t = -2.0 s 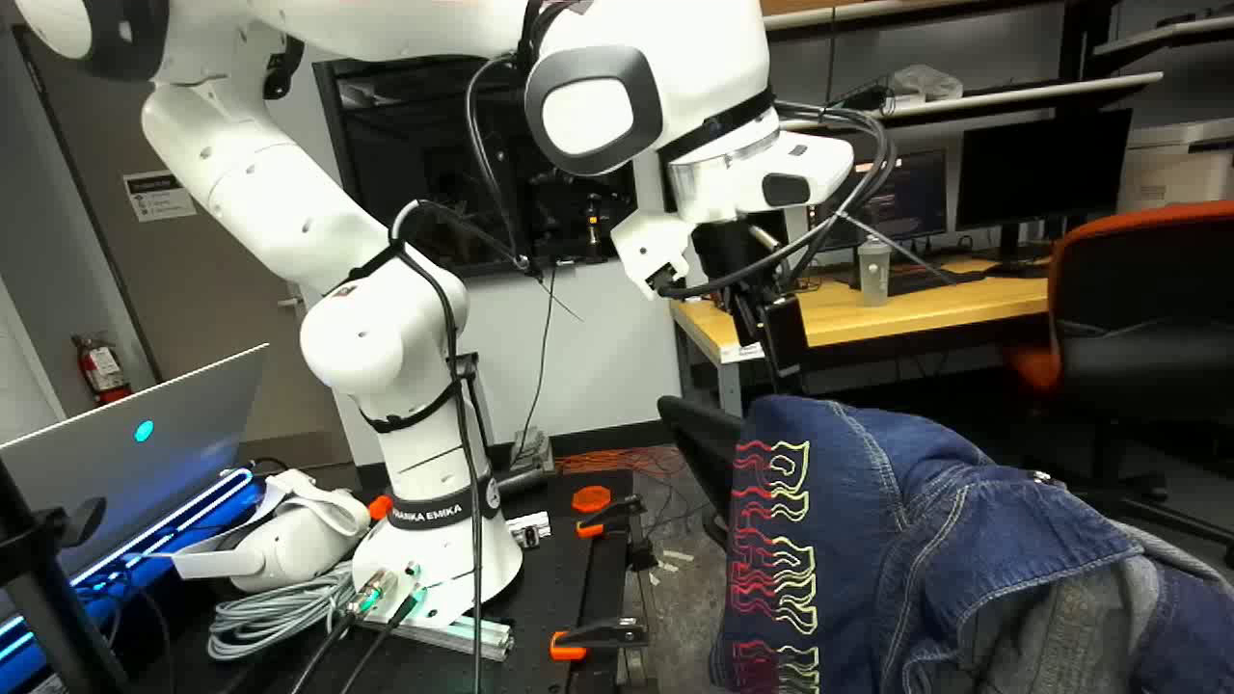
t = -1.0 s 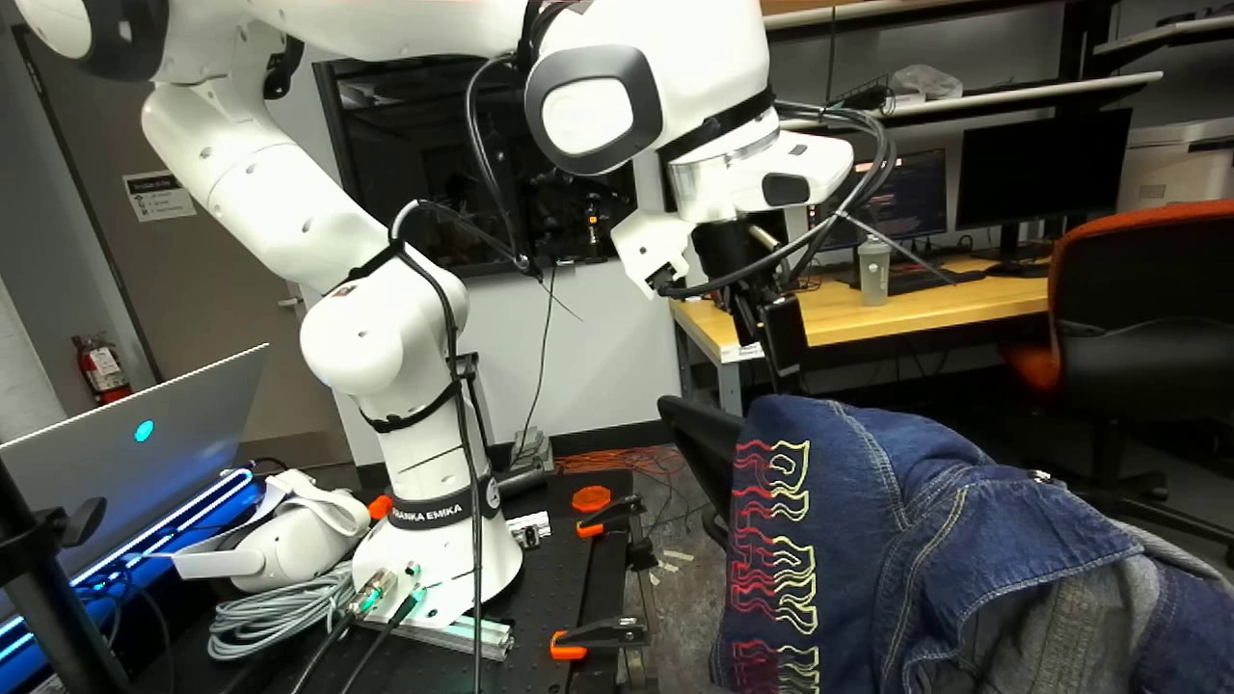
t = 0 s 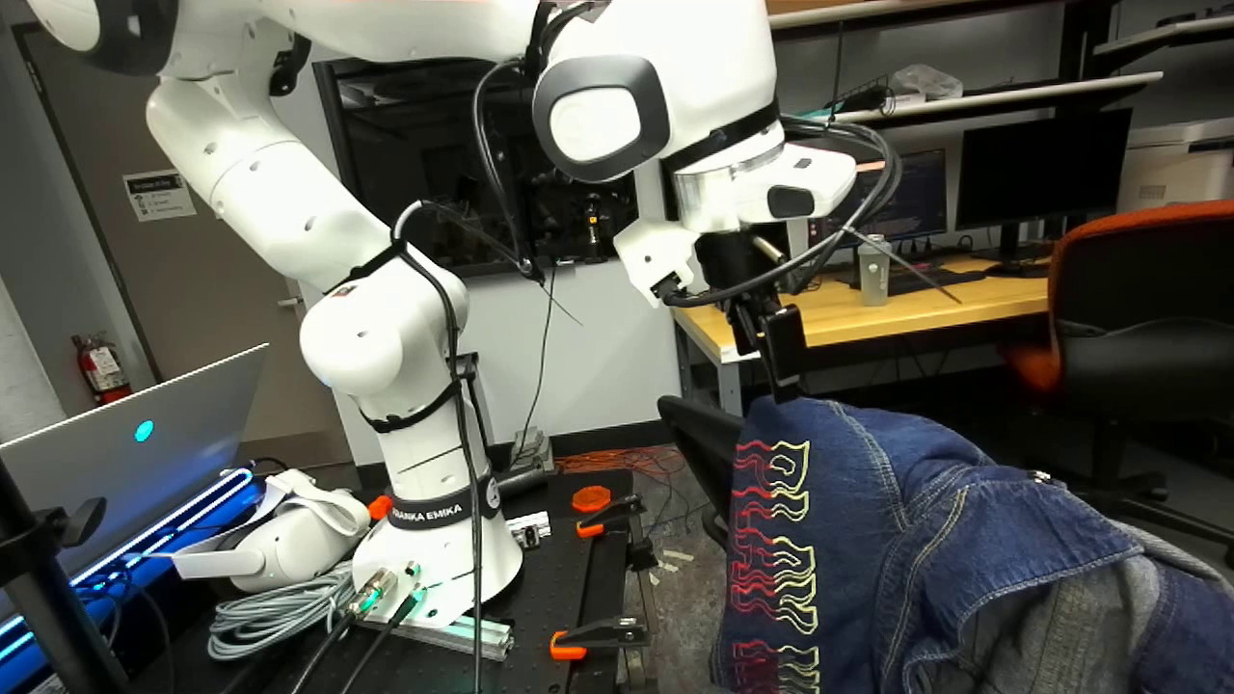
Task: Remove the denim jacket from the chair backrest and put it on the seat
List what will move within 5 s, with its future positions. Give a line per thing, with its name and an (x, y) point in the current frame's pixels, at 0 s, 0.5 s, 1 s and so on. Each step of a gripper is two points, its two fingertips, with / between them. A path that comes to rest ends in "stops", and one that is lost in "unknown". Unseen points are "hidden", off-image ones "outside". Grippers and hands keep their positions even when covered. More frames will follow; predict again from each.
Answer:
blue denim jacket: (945, 574) (945, 574) (945, 574) (945, 574) (945, 574) (945, 577) (946, 578) (949, 567) (943, 529) (961, 476) (974, 428)
gripper: (786, 399)/(750, 356) (795, 410)/(744, 373) (813, 394)/(749, 370) (829, 401)/(755, 390) (844, 402)/(767, 398) (848, 429)/(781, 426) (844, 436)/(820, 436) (857, 419)/(846, 418) (924, 319)/(912, 318) (1004, 225)/(992, 226) (1048, 130)/(1038, 134)

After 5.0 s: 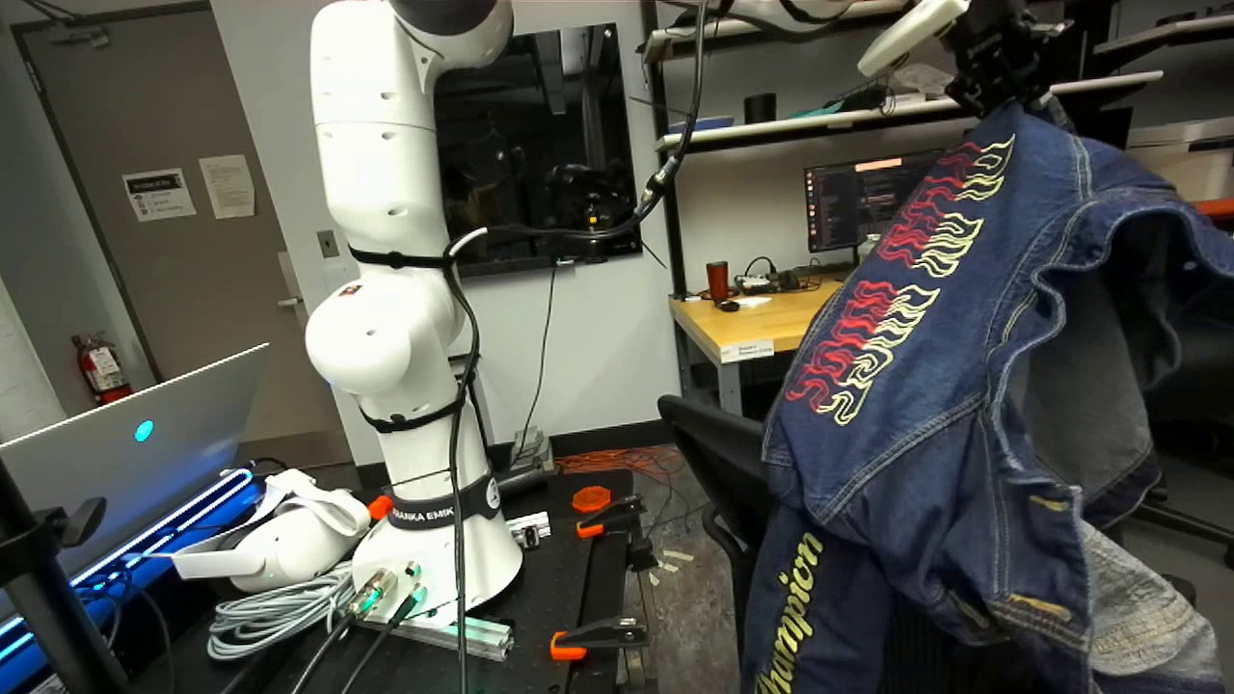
blue denim jacket: (974, 428) (982, 369) (954, 285) (955, 245) (974, 251) (973, 268) (954, 350) (936, 431) (918, 514) hidden hidden
gripper: (1048, 130)/(1038, 134) (1025, 25)/(1016, 31) outside outside outside outside (1107, 118)/(1095, 122) (976, 257)/(966, 256) (864, 344)/(839, 333) (806, 366)/(754, 343) (824, 326)/(760, 315)

